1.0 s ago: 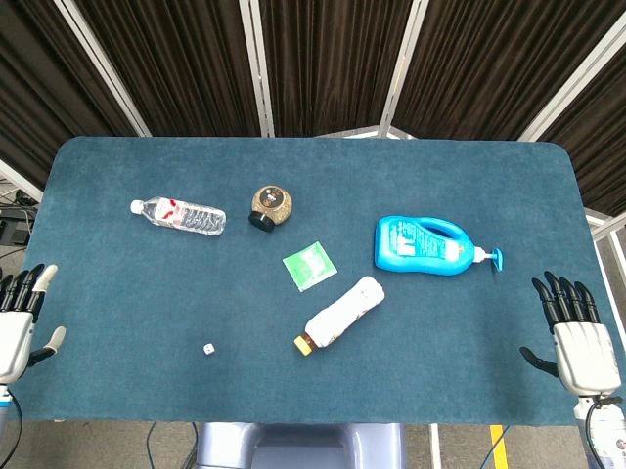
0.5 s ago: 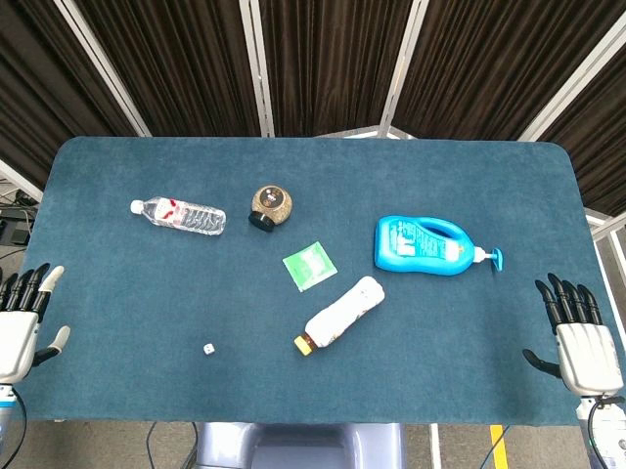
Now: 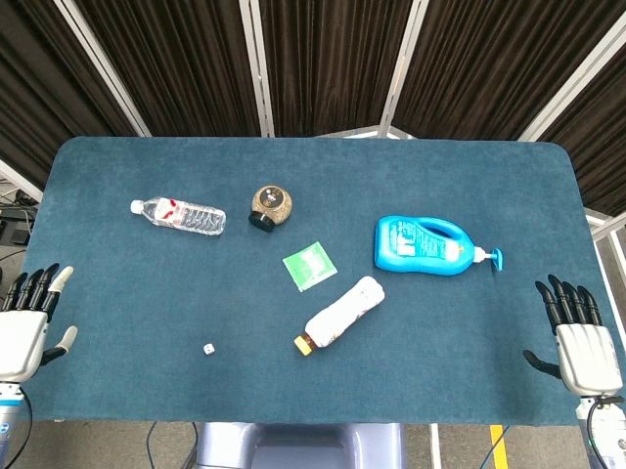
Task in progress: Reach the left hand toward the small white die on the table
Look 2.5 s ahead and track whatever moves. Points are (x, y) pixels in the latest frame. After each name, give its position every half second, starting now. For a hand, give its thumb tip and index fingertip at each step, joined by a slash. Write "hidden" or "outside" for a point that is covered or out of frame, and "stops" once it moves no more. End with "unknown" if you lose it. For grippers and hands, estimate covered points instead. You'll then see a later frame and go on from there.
left robot hand: (73, 328)/(70, 269) (122, 349)/(141, 301) (162, 371)/(187, 331) (179, 384)/(208, 345) (178, 388)/(208, 347) (167, 394)/(201, 352)

